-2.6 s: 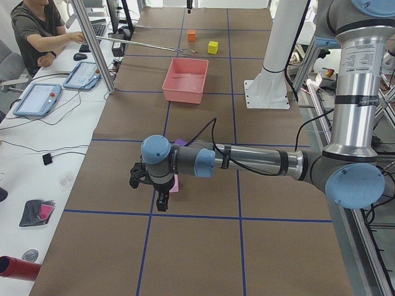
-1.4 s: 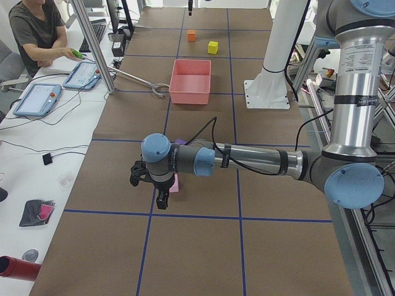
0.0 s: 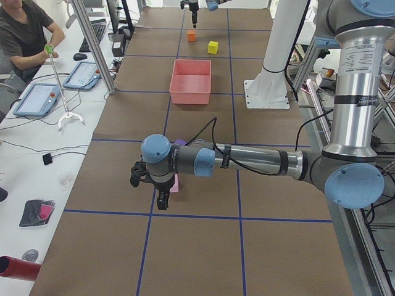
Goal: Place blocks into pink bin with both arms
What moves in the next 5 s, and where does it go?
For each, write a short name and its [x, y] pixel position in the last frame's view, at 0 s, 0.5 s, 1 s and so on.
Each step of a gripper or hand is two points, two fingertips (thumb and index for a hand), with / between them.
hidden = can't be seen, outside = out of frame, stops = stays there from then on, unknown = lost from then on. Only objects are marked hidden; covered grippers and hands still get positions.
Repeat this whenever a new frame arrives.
orange block: [191, 36] [191, 36] [191, 36] [191, 36] [190, 35] [187, 34] [190, 47] [193, 64] [194, 70] [194, 74] [194, 76]
reacher tool with green handle: [62, 88] [66, 92] [70, 96] stops
hand on the left: [51, 49]/[56, 54] [56, 54]/[62, 58] [61, 58]/[67, 62] [63, 61]/[69, 64] stops
hand on the right: [43, 54]/[45, 59] [43, 57]/[45, 61] [42, 59]/[44, 63] [43, 59]/[45, 63] [43, 59]/[45, 63] [43, 59]/[45, 63] [38, 39]/[38, 39] [32, 13]/[30, 7] [34, 9]/[31, 5] [38, 10]/[34, 6] [38, 9]/[33, 6]
robot's left gripper: [166, 206]/[170, 185] [166, 206]/[170, 185] [166, 207]/[170, 186] [166, 207]/[170, 186] [166, 206]/[170, 185] [166, 206]/[170, 185] [165, 206]/[170, 185] [164, 198]/[170, 178] [170, 177]/[174, 160] [170, 186]/[172, 170] [171, 189]/[171, 173]
robot's right gripper: [195, 28]/[196, 23] [195, 30]/[195, 25] [192, 33]/[192, 28] [192, 36]/[192, 30] [191, 36]/[191, 33] [188, 33]/[189, 30] [185, 51]/[189, 48] [191, 65]/[195, 61] [193, 70]/[197, 66] [191, 68]/[197, 62] [190, 66]/[196, 60]

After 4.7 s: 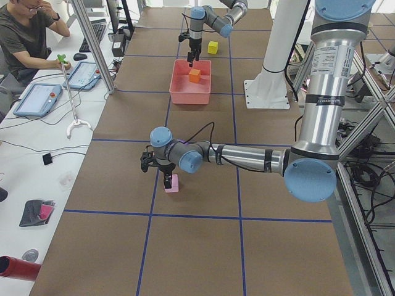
yellow block: [213, 47] [213, 47] [213, 47] [213, 47] [213, 47] [213, 47] [212, 47] [209, 45] [206, 46] [205, 56] [203, 65]
pink block: [172, 183] [171, 181] [169, 169] [168, 126] [178, 100] [186, 83] [188, 82] [192, 83] [194, 85] [194, 88] [194, 91]
robot's left gripper: [170, 187]/[171, 171] [171, 190]/[171, 174] [168, 175]/[169, 165] [166, 125]/[165, 116] [179, 92]/[178, 85] [186, 86]/[185, 79] [189, 85]/[188, 78] [192, 86]/[191, 80] [194, 88]/[194, 82] [194, 91]/[194, 86] [191, 86]/[189, 76]
robot's right gripper: [191, 67]/[196, 62] [188, 62]/[194, 57] [188, 41]/[194, 37] [197, 37]/[202, 32] [200, 41]/[204, 35] [209, 46]/[213, 40] [213, 48]/[216, 42] [212, 49]/[215, 44] [200, 41]/[203, 38] [193, 47]/[198, 44] [198, 62]/[202, 59]

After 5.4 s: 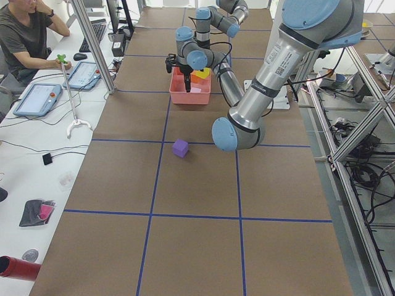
yellow block: [202, 72] [206, 76] [207, 80] [206, 84] [206, 86] [206, 86] [206, 86] hidden hidden hidden hidden
purple block: [180, 148] [180, 148] [180, 148] [180, 148] [180, 148] [180, 148] [180, 143] [180, 119] [179, 96] [181, 87] [183, 83]
robot's left gripper: [188, 92]/[188, 80] [186, 119]/[190, 107] [178, 133]/[187, 122] [176, 141]/[185, 130] [175, 149]/[185, 138] [175, 153]/[183, 141] [174, 154]/[182, 142] [178, 141]/[183, 132] [177, 99]/[179, 90] [183, 77]/[183, 69] [184, 80]/[185, 73]
robot's right gripper: [202, 71]/[206, 68] [206, 78]/[210, 75] [205, 78]/[209, 74] [197, 67]/[204, 62] [186, 49]/[194, 45] [184, 43]/[192, 40] [185, 43]/[192, 39] [186, 43]/[192, 39] [185, 41]/[189, 36] stops

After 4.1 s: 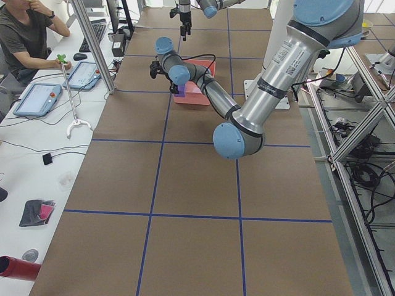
purple block: [179, 90] [181, 86] [184, 82] [185, 81] [185, 83] [185, 84] hidden hidden [185, 84] stops
hand on the right: [31, 8]/[27, 2] [31, 9]/[27, 3] [32, 10]/[28, 4] [32, 10]/[28, 5] [32, 10]/[27, 5] [31, 11]/[27, 6] [31, 12]/[26, 7] stops
robot's left gripper: [178, 89]/[179, 81] [184, 77]/[185, 70] [184, 82]/[184, 75] [185, 85]/[185, 78] [182, 82]/[183, 71] [179, 101]/[183, 89] [167, 147]/[176, 134] [156, 185]/[165, 168] [155, 200]/[163, 180] [156, 213]/[163, 192] [156, 216]/[164, 194]
robot's right gripper: [184, 41]/[189, 36] [184, 41]/[187, 35] [183, 41]/[187, 35] [183, 41]/[187, 35] [182, 39]/[186, 33] [180, 29]/[183, 23] [184, 21]/[186, 15] [187, 19]/[189, 13] [189, 15]/[191, 10] [192, 14]/[194, 9] [193, 14]/[195, 9]

